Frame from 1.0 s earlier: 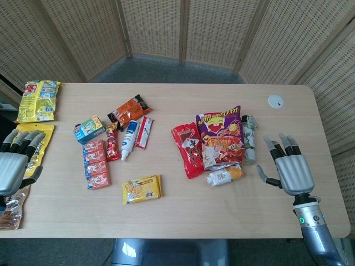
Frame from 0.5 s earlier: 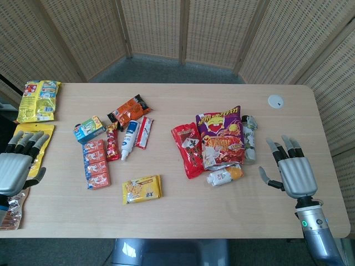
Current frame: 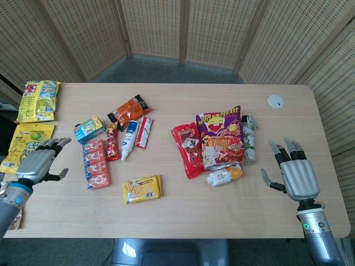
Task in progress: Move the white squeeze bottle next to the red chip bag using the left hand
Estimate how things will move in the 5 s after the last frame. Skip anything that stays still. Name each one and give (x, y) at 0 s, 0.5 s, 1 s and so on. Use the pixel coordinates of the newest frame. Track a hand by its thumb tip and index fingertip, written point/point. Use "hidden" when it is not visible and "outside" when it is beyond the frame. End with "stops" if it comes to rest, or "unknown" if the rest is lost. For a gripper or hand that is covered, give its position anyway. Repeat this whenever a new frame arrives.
white squeeze bottle: (129, 139) (129, 139) (130, 139) (136, 136) (150, 136) (157, 137) (155, 140) (156, 139) (158, 142) (160, 142) (159, 129)
red and white snack packet: (144, 132) (144, 132) (144, 132) (149, 131) (160, 129) (166, 127) stops
left robot hand: (67, 170)/(70, 139) (97, 162)/(102, 134) (119, 160)/(124, 134) (132, 160)/(136, 136) (145, 157)/(149, 133) (150, 151)/(155, 126) (146, 142)/(155, 127) (153, 144)/(161, 131) (154, 147)/(162, 136) (154, 147)/(162, 137) (151, 136)/(160, 124)
right robot hand: (262, 170)/(270, 141) (270, 171)/(279, 141) (276, 171)/(286, 141) (278, 171)/(288, 142) (279, 172)/(290, 143) (281, 173)/(292, 143) (284, 173)/(296, 143) (291, 174)/(304, 144) (292, 175)/(304, 145) (290, 175)/(302, 145) (284, 175)/(295, 145)

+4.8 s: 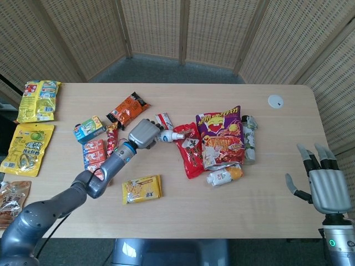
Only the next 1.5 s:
white squeeze bottle: (163, 136) (155, 118) (147, 104) (139, 104)
left robot hand: (154, 142)/(163, 132) (146, 127)/(155, 111) (137, 115)/(148, 94) (130, 116)/(140, 93)
right robot hand: (287, 175)/(299, 145) (280, 175)/(290, 145) (274, 176)/(283, 146) (276, 178)/(285, 148)

